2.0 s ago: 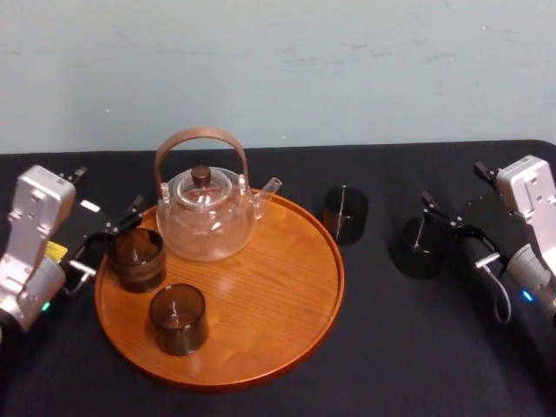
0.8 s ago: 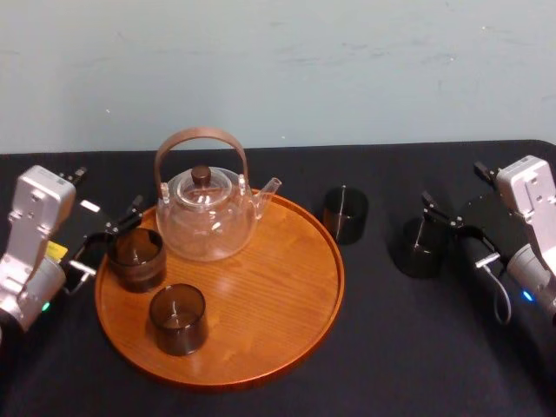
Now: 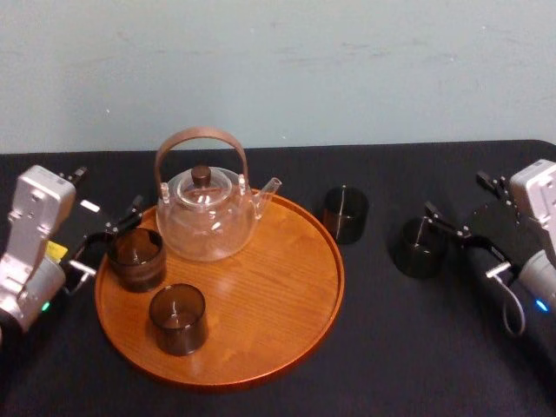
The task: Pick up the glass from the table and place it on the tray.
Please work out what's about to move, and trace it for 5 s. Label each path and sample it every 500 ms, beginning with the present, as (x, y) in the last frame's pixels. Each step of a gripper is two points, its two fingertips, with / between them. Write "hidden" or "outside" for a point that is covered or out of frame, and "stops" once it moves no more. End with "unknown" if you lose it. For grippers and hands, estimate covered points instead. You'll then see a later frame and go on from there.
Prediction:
robot's right gripper: (431, 202)/(479, 175) (443, 224)/(491, 195) (443, 256)/(488, 226) (431, 267)/(473, 239) (421, 262)/(462, 238) (412, 257)/(453, 233) (405, 246)/(446, 223) (400, 242)/(441, 219) (402, 240)/(439, 219) (402, 240)/(439, 219) (402, 234)/(439, 210)

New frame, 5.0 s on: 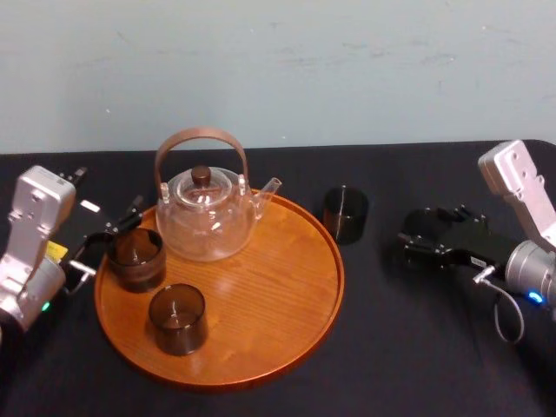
smoky glass cup: (425, 239) (385, 244) (346, 248) (316, 266) (289, 288) (279, 299) (279, 304) (280, 308) stops
robot's right gripper: (402, 234)/(439, 210) (373, 234)/(407, 203) (323, 248)/(353, 211) (277, 272)/(304, 231) (257, 295)/(282, 253) (256, 309)/(279, 269) (256, 315)/(280, 276) (259, 318)/(282, 279) (261, 320)/(285, 281) stops

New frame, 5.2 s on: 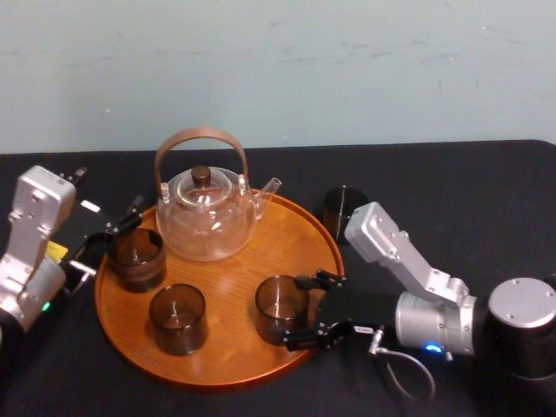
robot's right gripper: (270, 325)/(295, 282) (310, 328)/(336, 286) (352, 294)/(382, 256) (379, 244)/(419, 220) (375, 227)/(418, 207) (354, 218)/(395, 197) (339, 218)/(379, 196) (332, 215)/(371, 193) (325, 213)/(363, 192) stops

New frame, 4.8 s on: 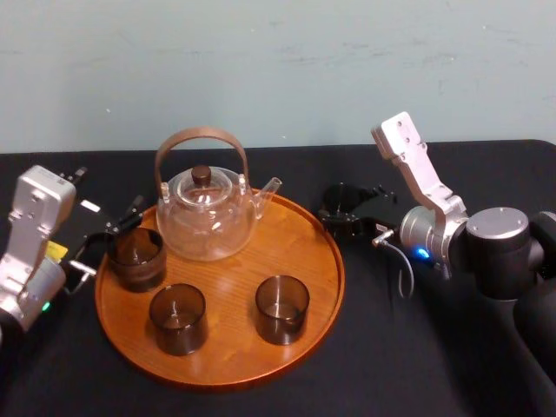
smoky glass cup: (341, 212) (341, 212) (344, 207) (346, 202) (346, 182) (321, 186) (300, 205) (299, 219) (298, 233) (299, 242) (297, 247)
robot's right gripper: (323, 212)/(361, 191) (325, 211)/(359, 192) (325, 211)/(359, 192) (330, 201)/(365, 182) (336, 178)/(373, 156) (303, 184)/(338, 157) (278, 219)/(312, 190) (280, 231)/(312, 204) (281, 240)/(313, 213) (282, 246)/(314, 218) (280, 247)/(316, 217)

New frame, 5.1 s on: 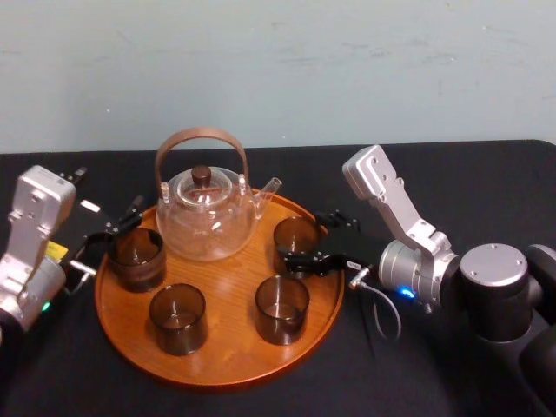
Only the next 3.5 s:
robot's right gripper: (280, 247)/(316, 217) (283, 246)/(318, 216) (319, 249)/(354, 217) (370, 214)/(410, 185) (395, 196)/(444, 176) stops

